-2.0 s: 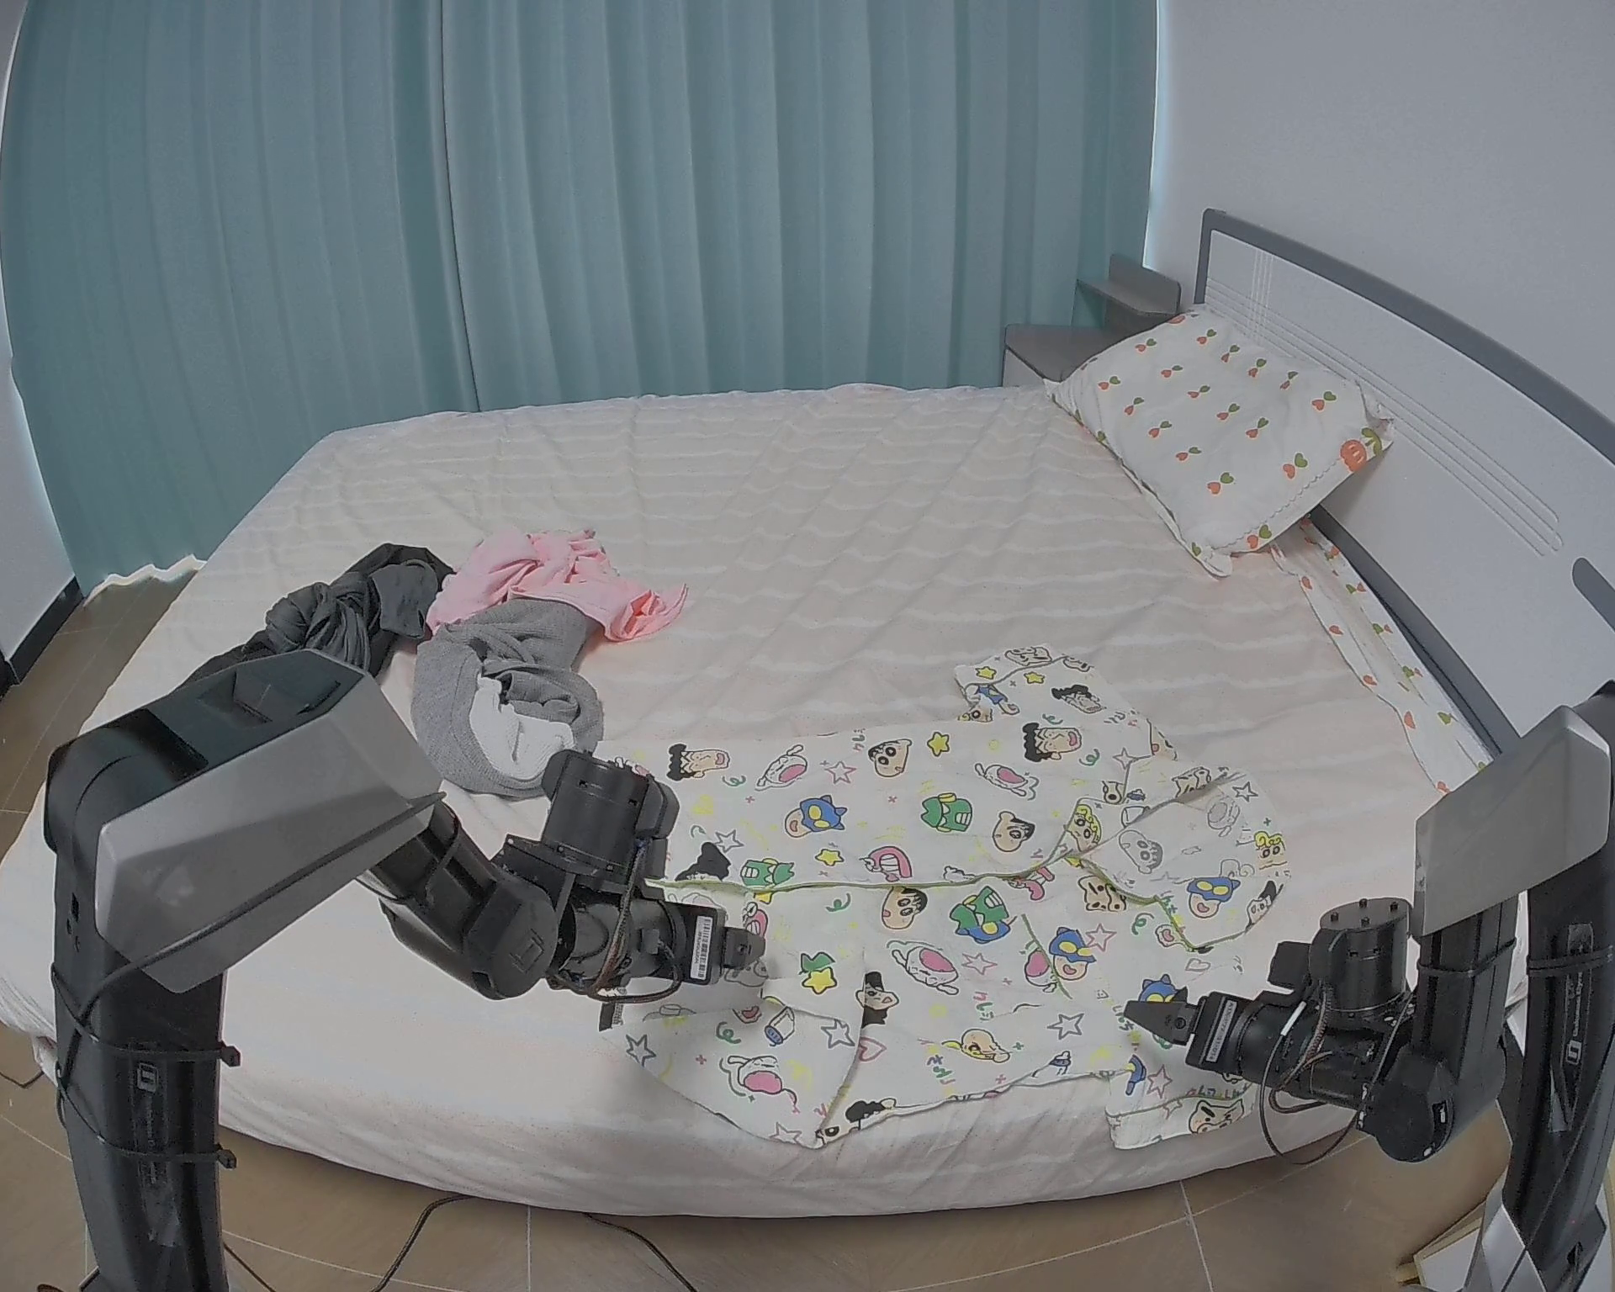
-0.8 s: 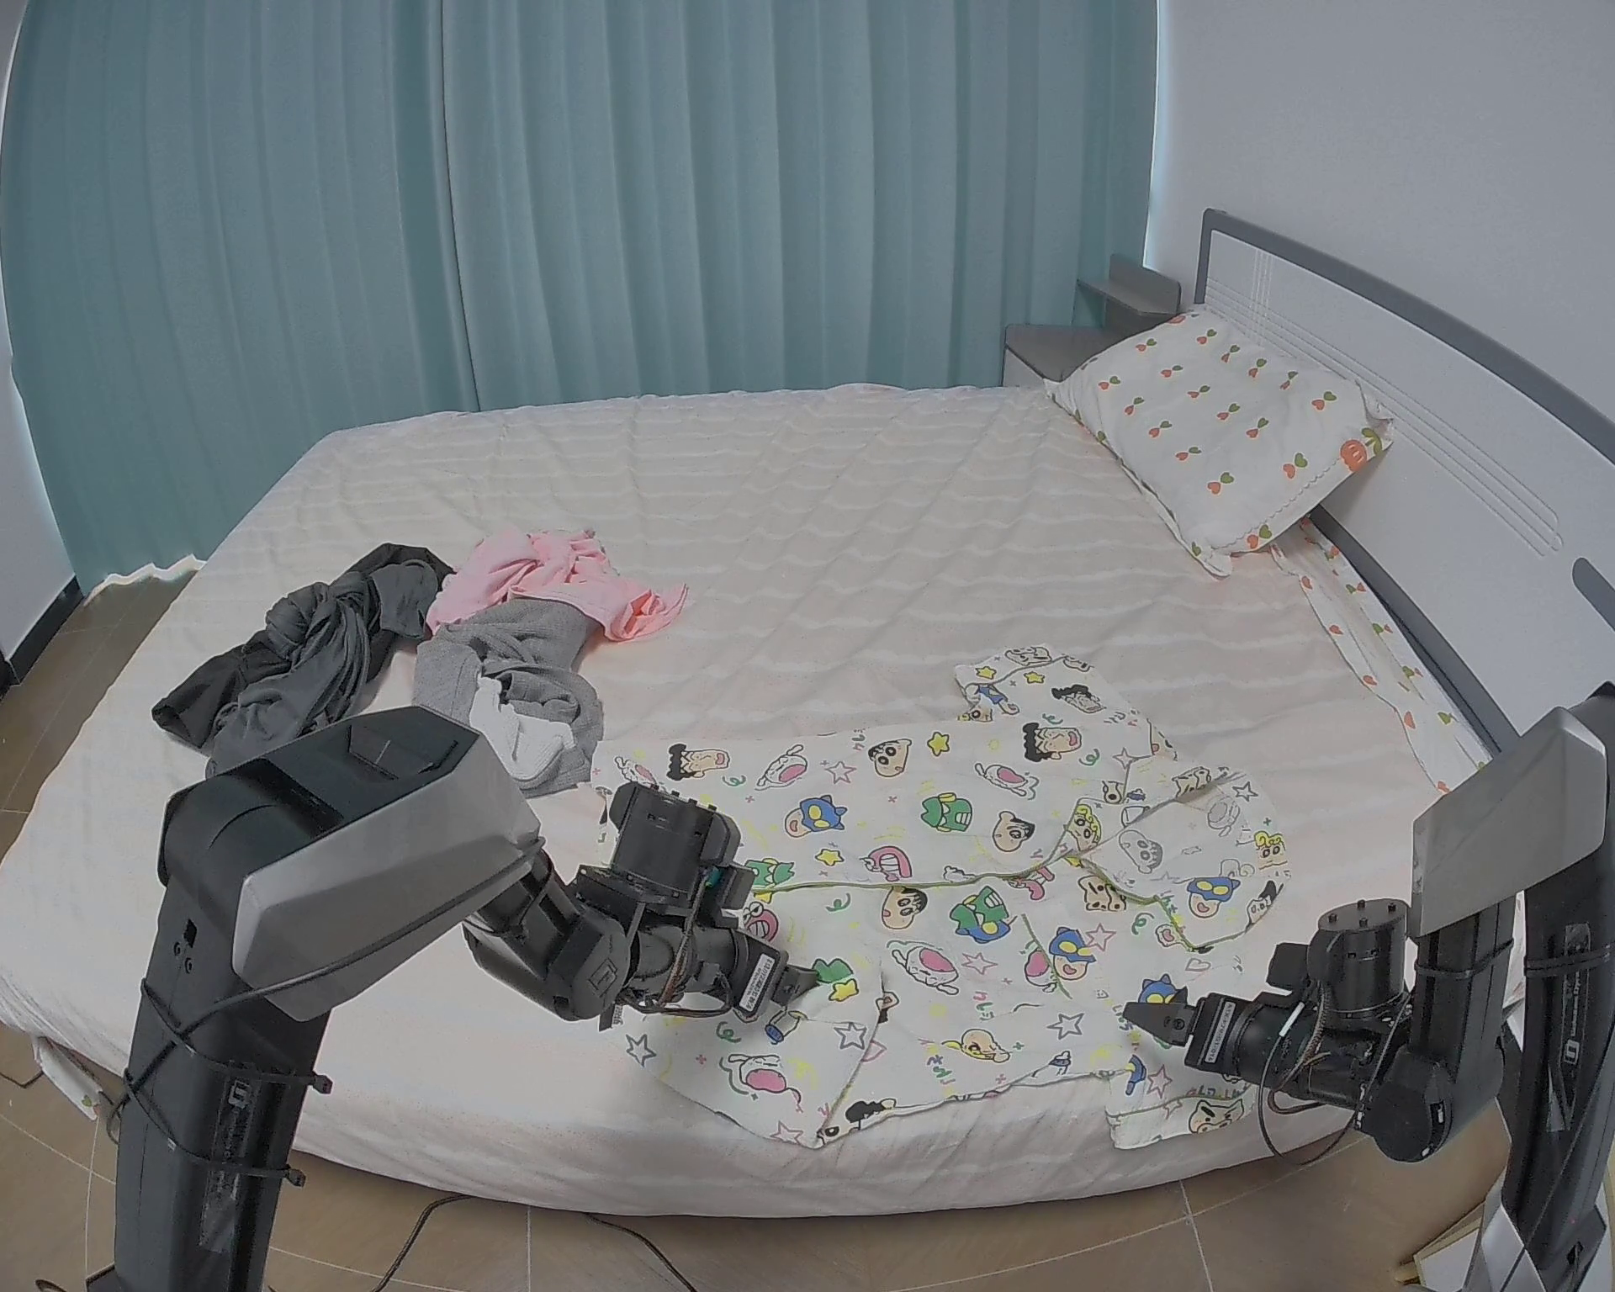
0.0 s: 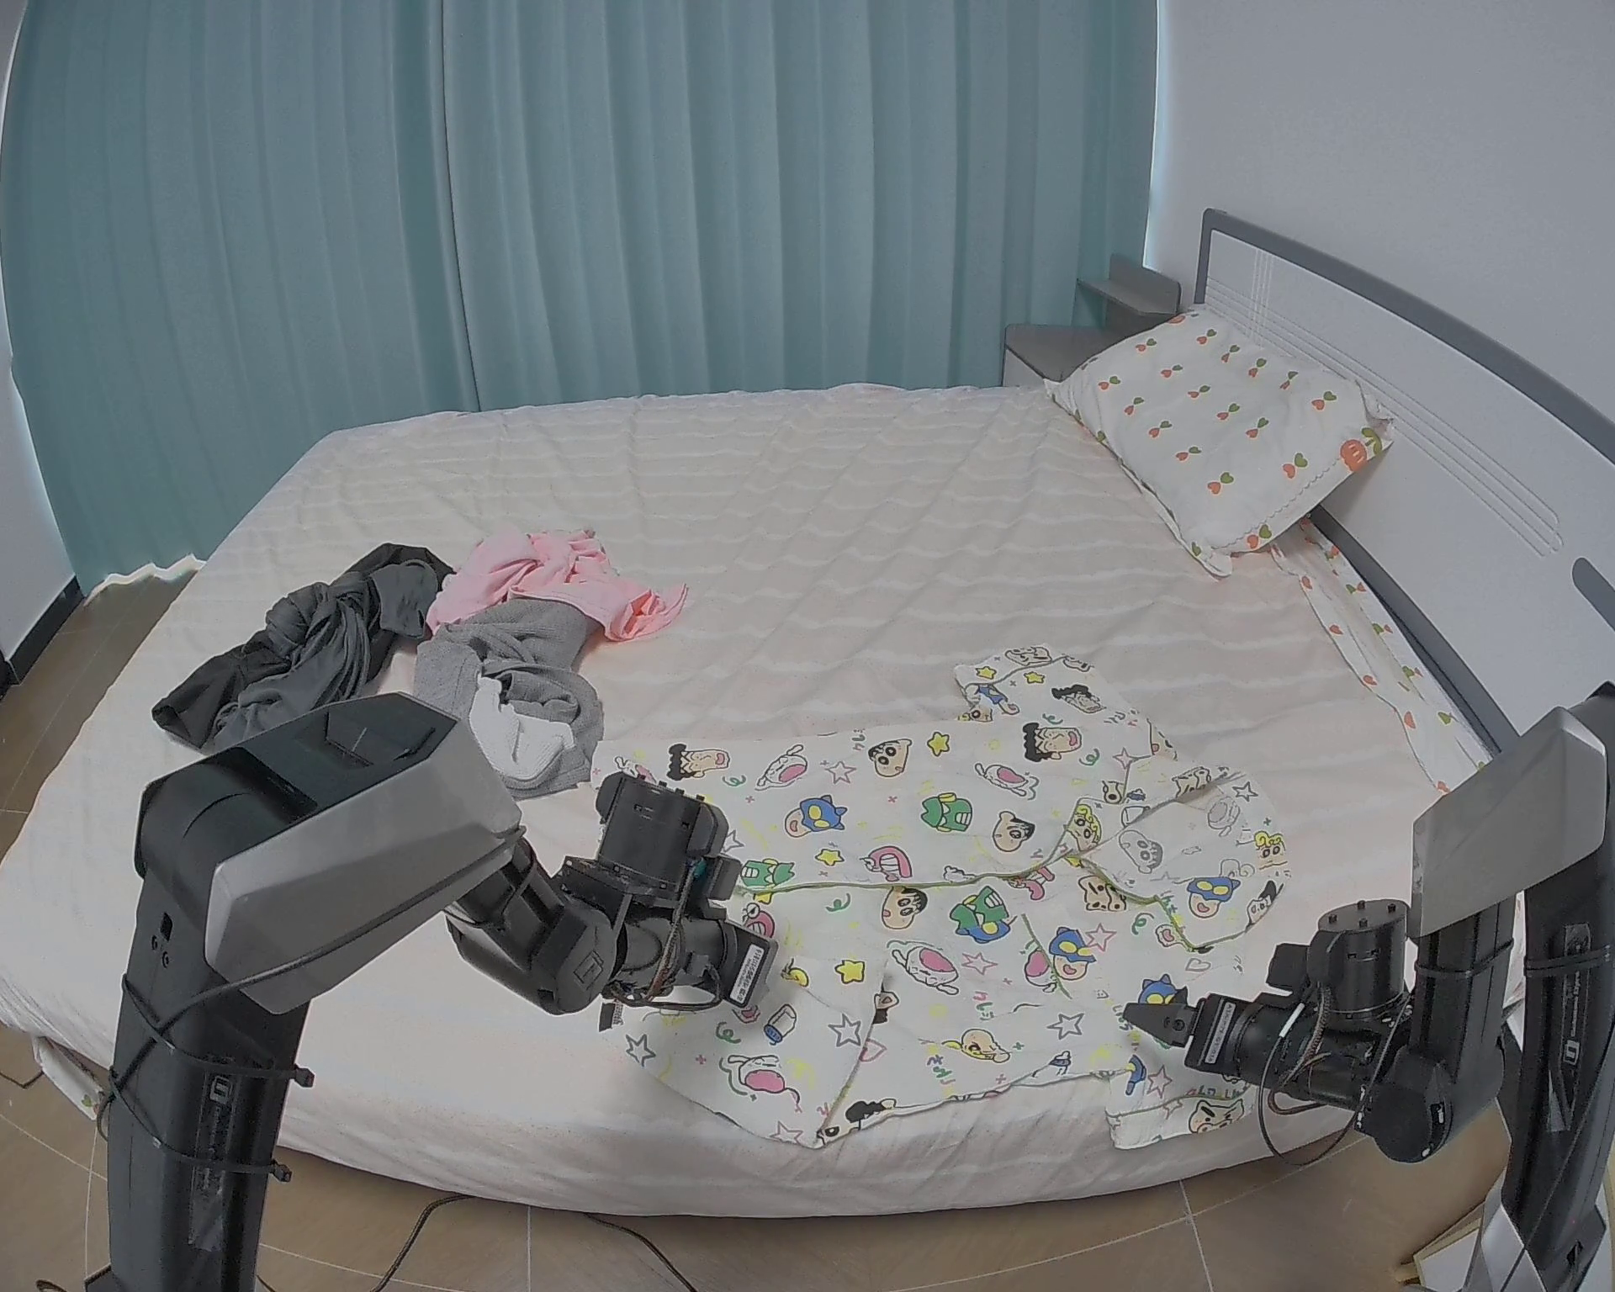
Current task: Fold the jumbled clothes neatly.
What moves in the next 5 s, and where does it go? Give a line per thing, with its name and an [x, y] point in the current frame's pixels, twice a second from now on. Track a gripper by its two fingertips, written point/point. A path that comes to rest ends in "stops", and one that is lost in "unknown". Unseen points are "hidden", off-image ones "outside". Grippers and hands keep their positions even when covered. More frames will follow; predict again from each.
robot's left gripper: [745, 945]/[750, 947] [711, 913]/[809, 958] [763, 937]/[768, 939] [759, 930]/[763, 932] [729, 900]/[733, 902] [698, 847]/[702, 849] [661, 822]/[664, 824] [637, 788]/[692, 817] [594, 872]/[694, 916] [616, 936]/[723, 891] [600, 917]/[678, 837]

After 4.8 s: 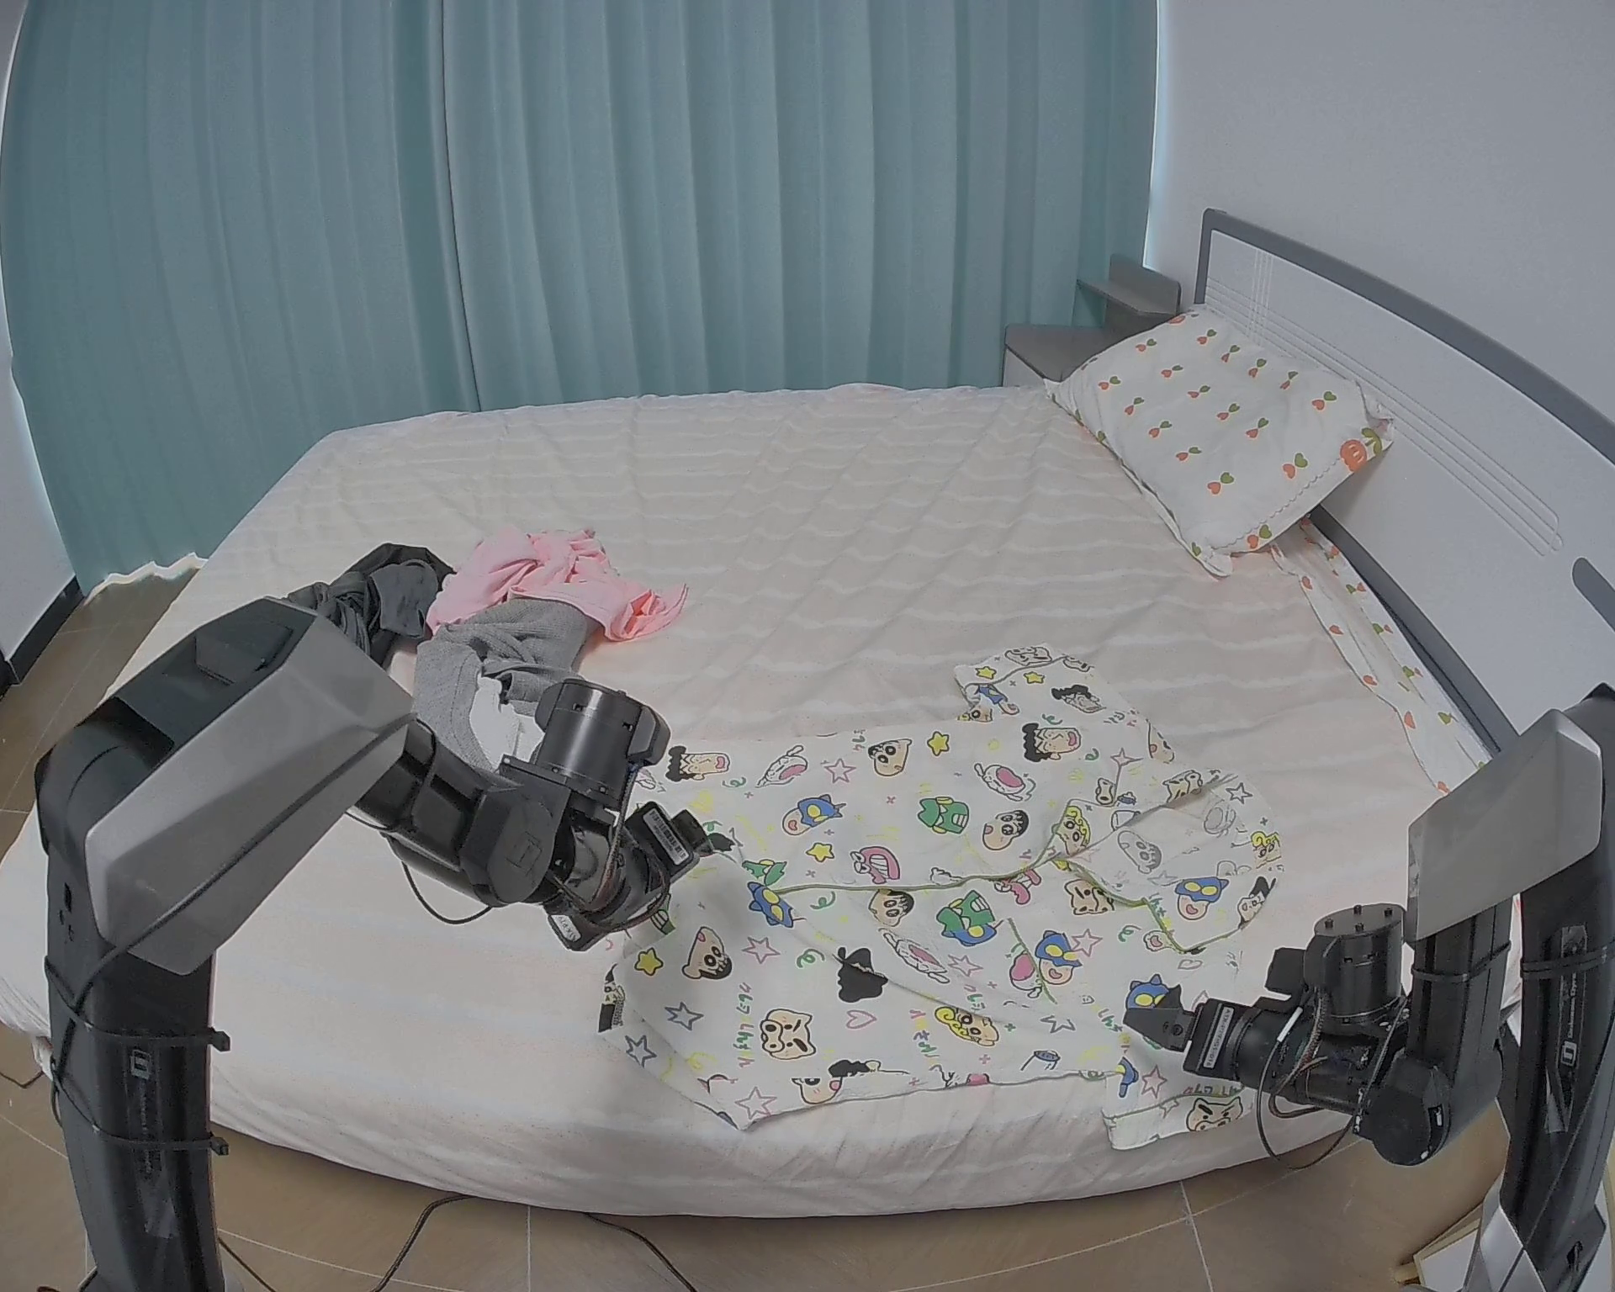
robot's left gripper: [601, 921]/[691, 848] [608, 910]/[677, 823] [616, 914]/[670, 851] [620, 886]/[623, 882] [577, 910]/[639, 832] [588, 907]/[660, 824] [619, 910]/[677, 849] [634, 883]/[638, 879] [630, 832]/[635, 830] [619, 828]/[625, 828] [640, 792]/[645, 792]

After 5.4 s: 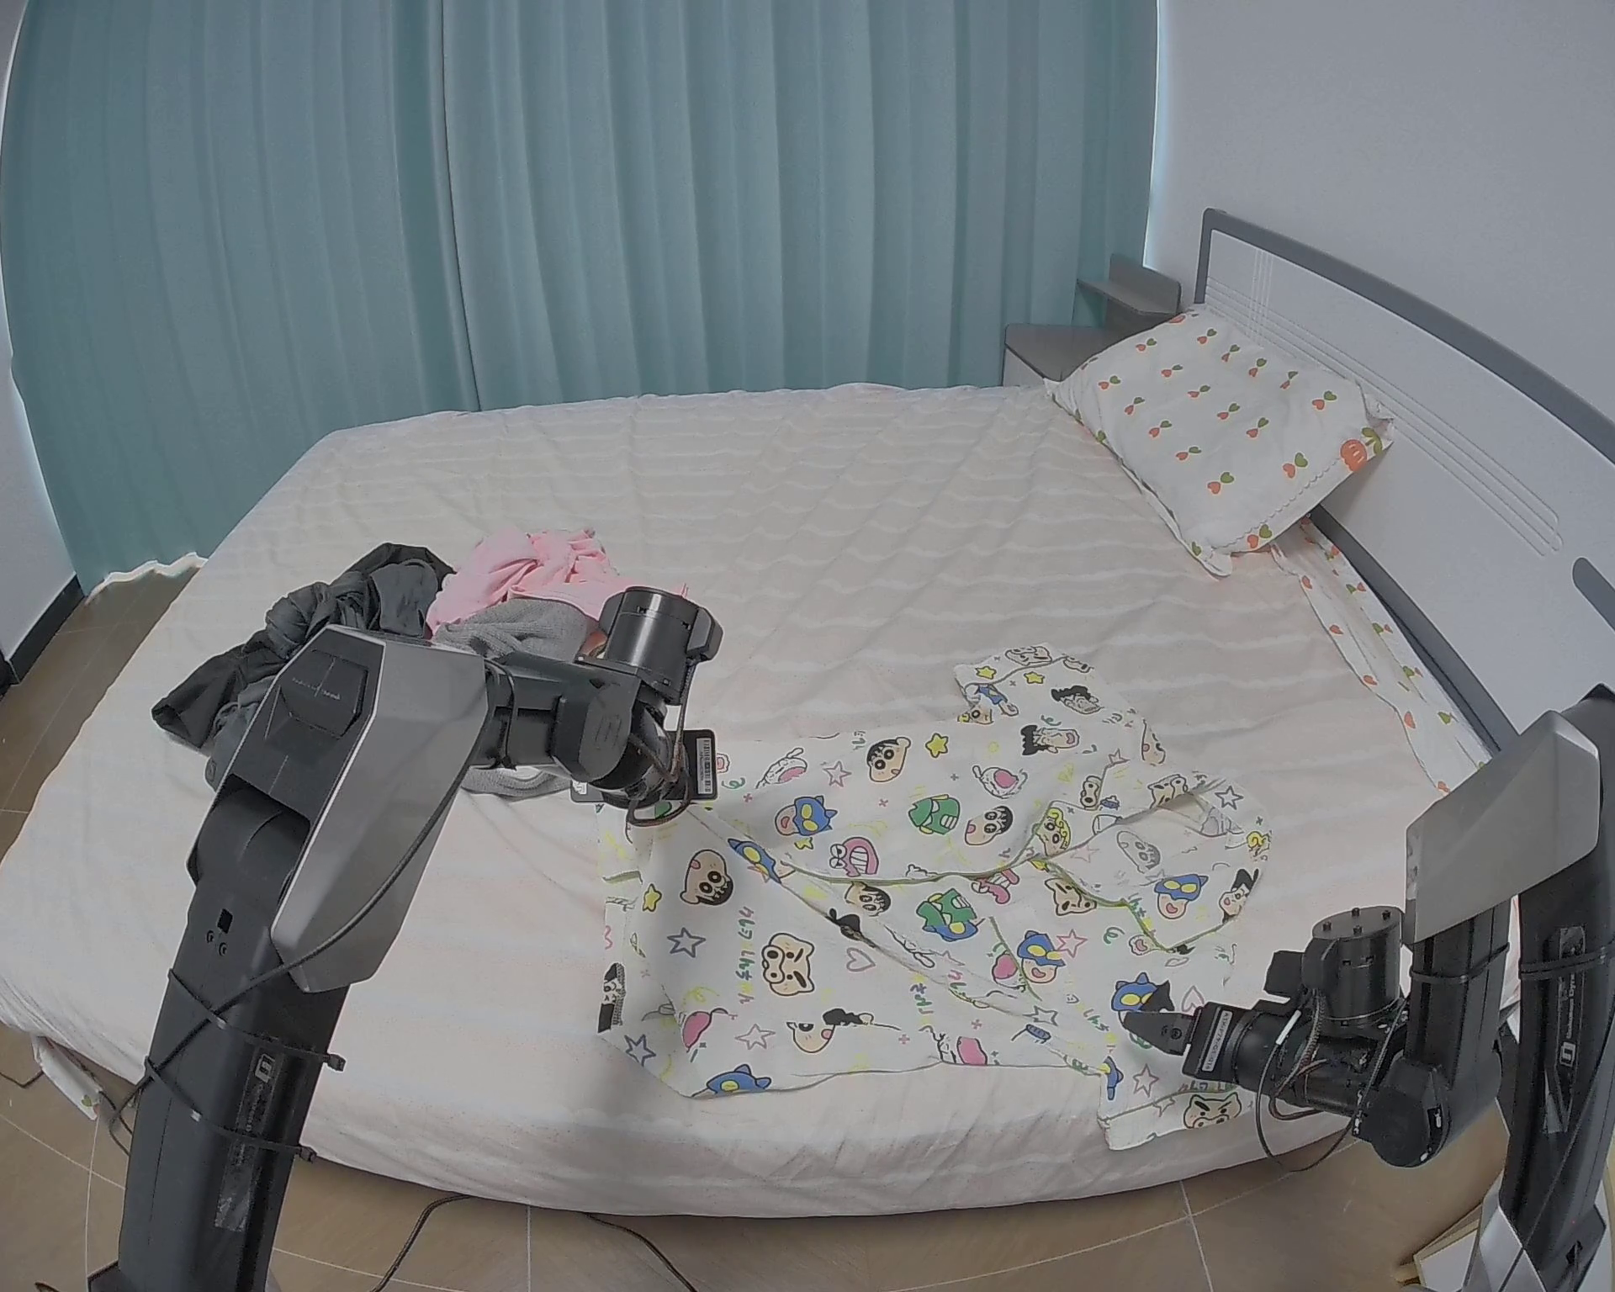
robot's left gripper: [653, 782]/[659, 782] [613, 789]/[712, 775] [609, 764]/[716, 714] [589, 865]/[696, 822] [603, 987]/[705, 1016] [626, 1014]/[713, 1065] [650, 1032]/[724, 1083] [630, 1018]/[700, 1068] [658, 1043]/[661, 1045] [615, 1093]/[617, 1095] [561, 1097]/[563, 1100]

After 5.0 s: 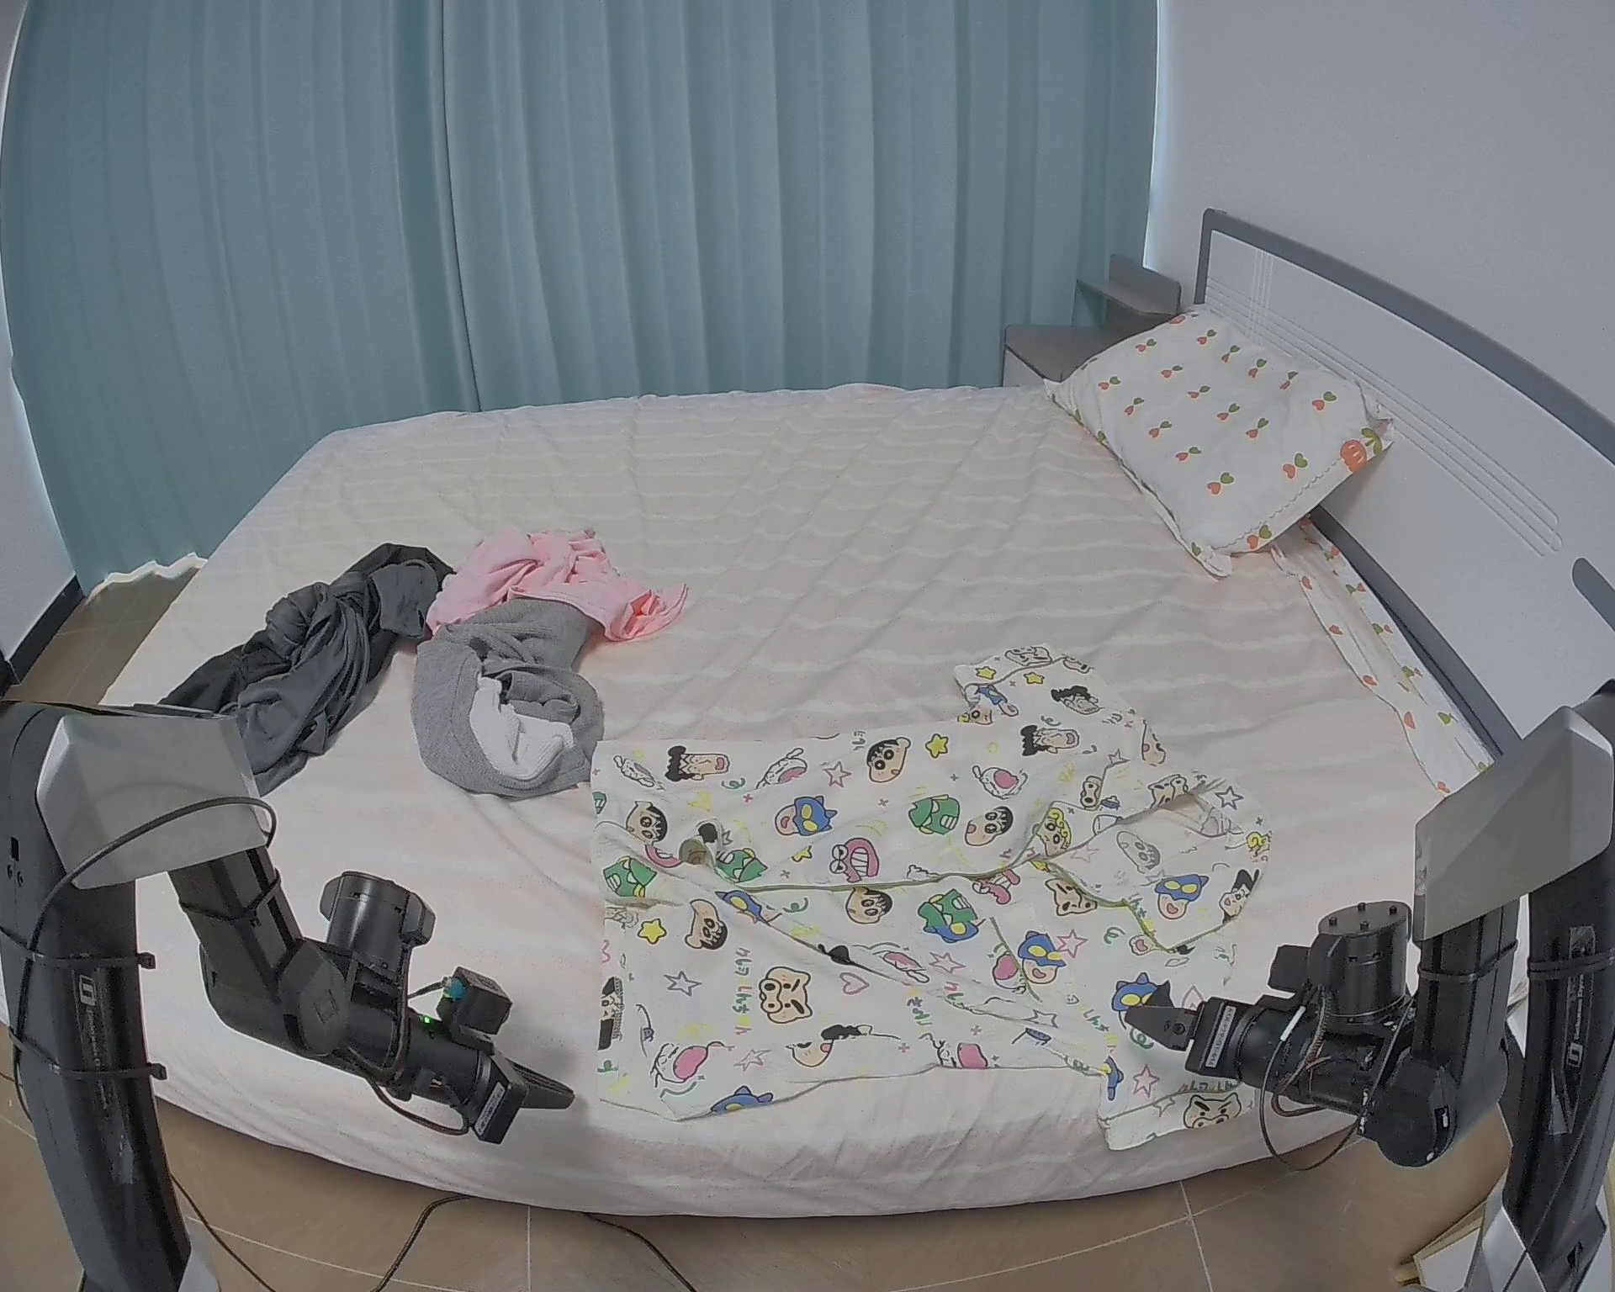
robot's left gripper: [561, 1097]/[563, 1100] [606, 1098]/[619, 1112] [617, 1057]/[681, 1130] [651, 1103]/[658, 1112] [622, 1116]/[625, 1119] [578, 1135]/[581, 1139] [562, 1151]/[565, 1154] [572, 1097]/[623, 1131] [596, 1062]/[681, 1123] [610, 1094]/[649, 1120] [617, 1100]/[623, 1103]

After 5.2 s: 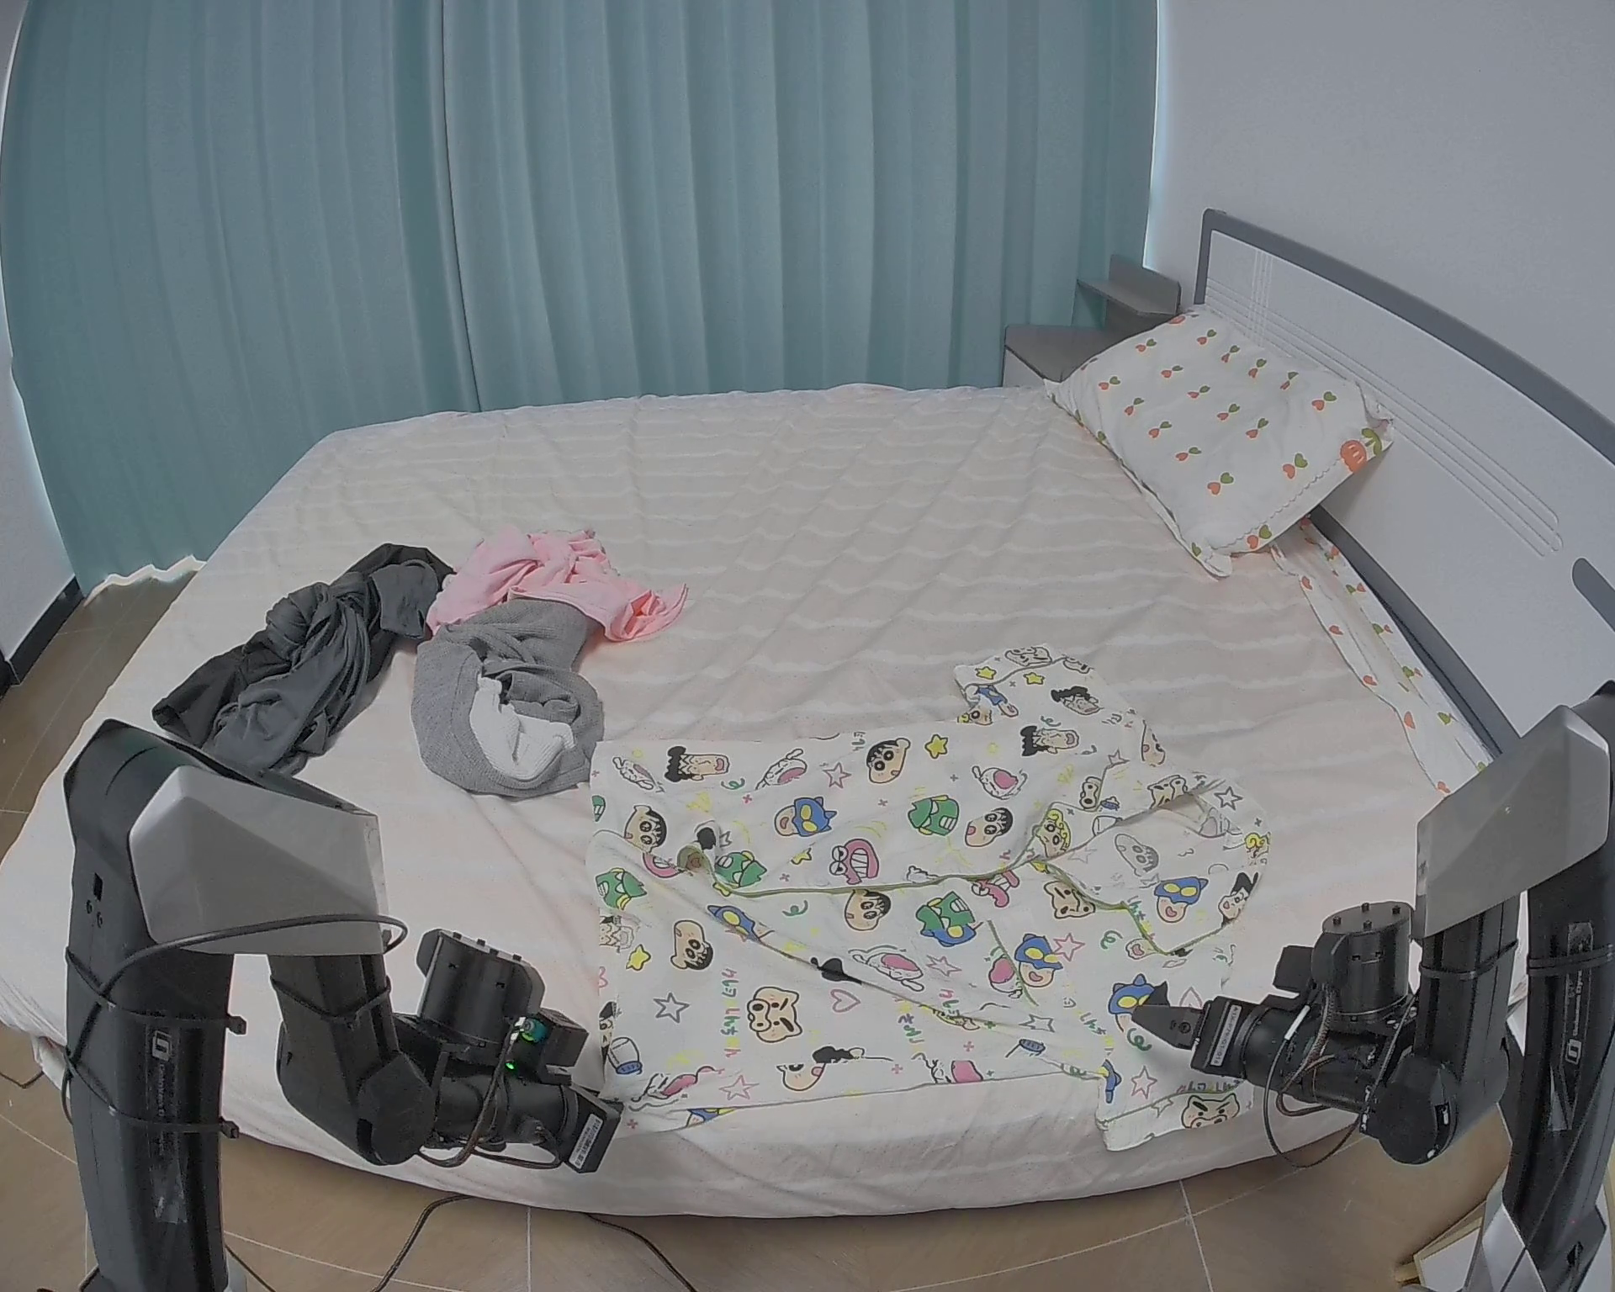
robot's left gripper: [608, 1109]/[613, 1112] [603, 1088]/[609, 1090] [635, 1063]/[640, 1065] [629, 1078]/[634, 1079] [598, 1120]/[603, 1121] [559, 1146]/[565, 1147] [570, 1125]/[576, 1126] [552, 1106]/[656, 1120] [599, 1105]/[708, 1125] [640, 1101]/[645, 1102] [619, 1118]/[624, 1119]
robot's right gripper: [1142, 1010]/[1224, 1028] [1172, 1035]/[1255, 1040] [1174, 1040]/[1254, 1031] [1184, 1053]/[1207, 1048] [1209, 1053]/[1213, 1053] [1213, 1079]/[1216, 1078] [1198, 1071]/[1201, 1069] [1189, 1066]/[1192, 1064] [1185, 1059]/[1188, 1057] [1183, 1054]/[1186, 1052] [1185, 1087]/[1188, 1085]

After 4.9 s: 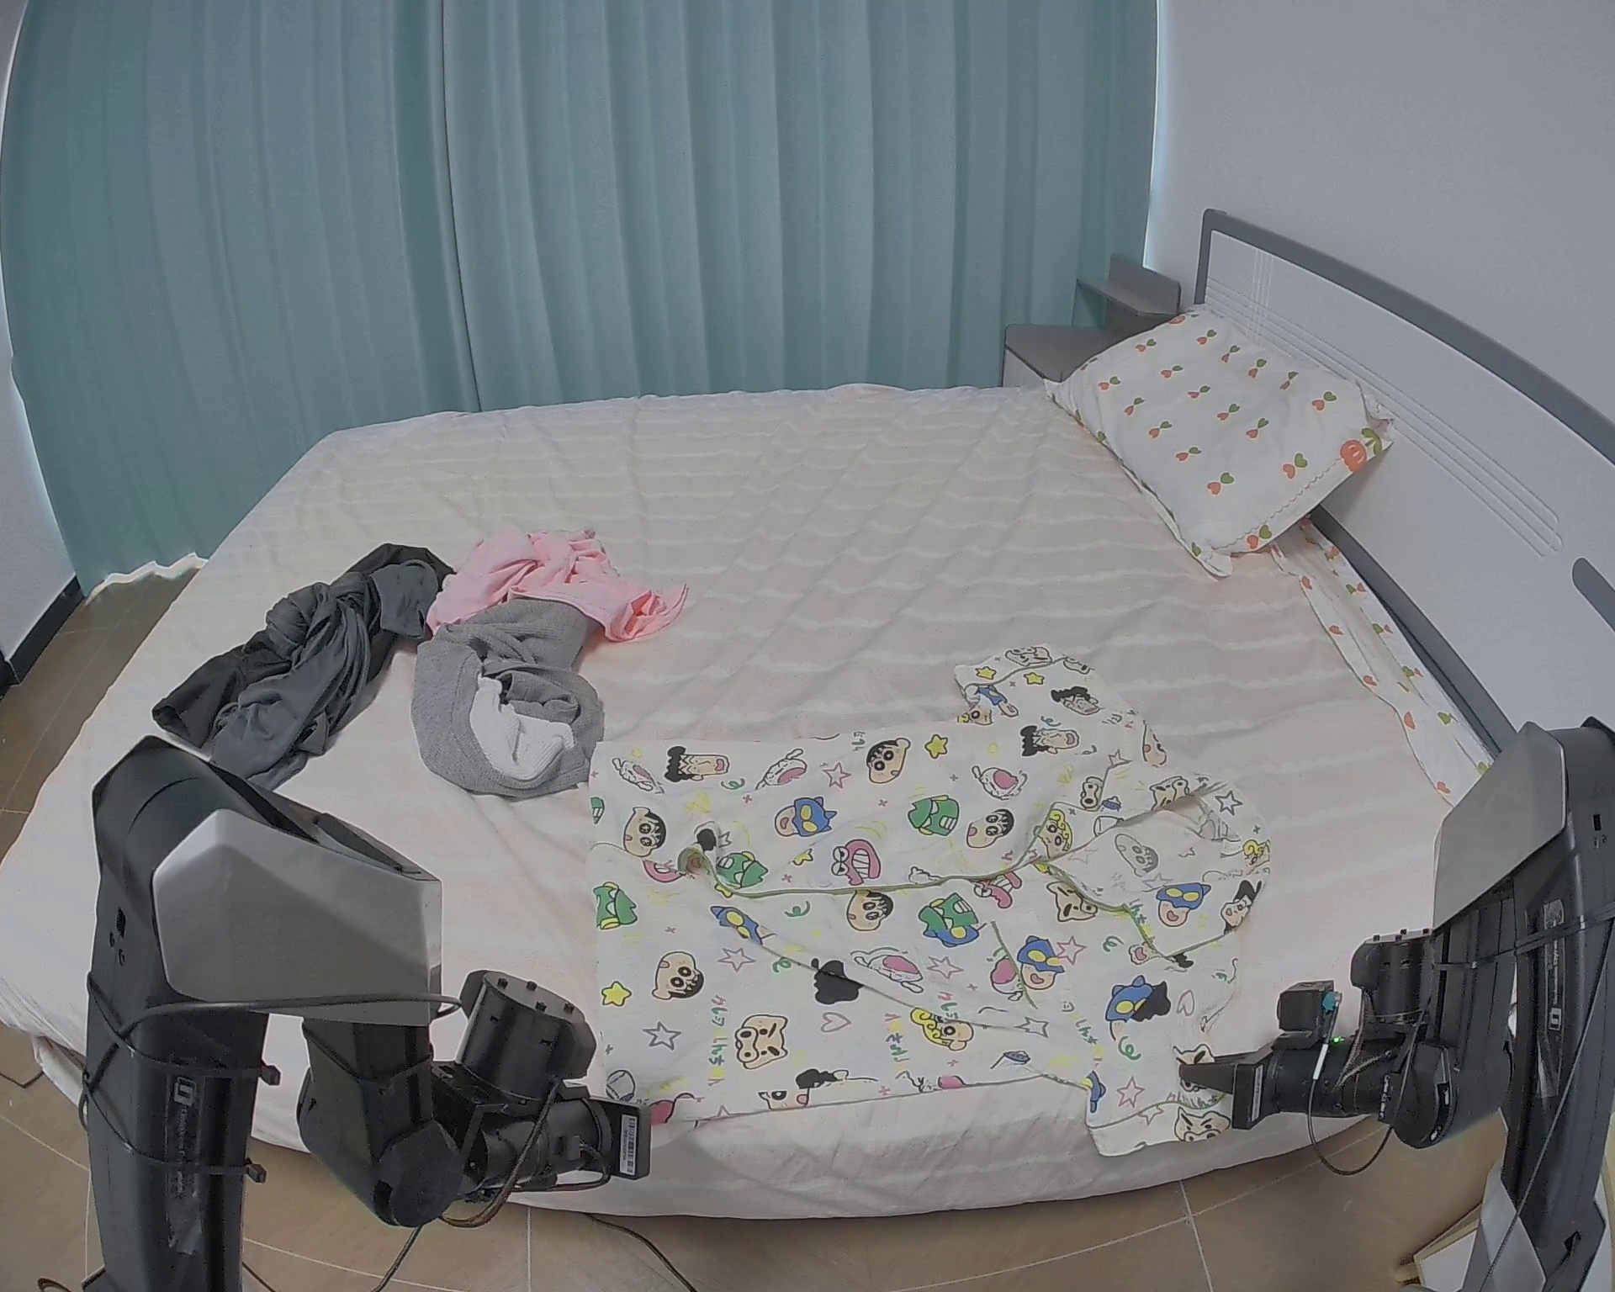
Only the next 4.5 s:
white cartoon-print pajama shirt: [913, 908] [908, 913] [904, 918] [903, 918] [903, 918] [903, 918] [901, 929] [898, 939] [906, 916] [913, 893]
robot's left gripper: [624, 1118]/[630, 1119] [588, 1139]/[594, 1140] [582, 1164]/[588, 1165] [592, 1142]/[597, 1144] [591, 1143]/[596, 1144] [578, 1152]/[584, 1153] [569, 1163]/[574, 1164] [560, 1173]/[566, 1175] [580, 1070]/[585, 1070] [580, 980]/[585, 979]
robot's right gripper: [1183, 1076]/[1186, 1074] [1188, 1118]/[1191, 1116] [1184, 1145]/[1186, 1142] [1150, 1121]/[1207, 1074] [1120, 1121]/[1186, 1080] [1155, 1059]/[1158, 1057] [1175, 1105]/[1177, 1103] [1178, 1112]/[1180, 1110] [1185, 1083]/[1187, 1082] [1198, 989]/[1200, 987]

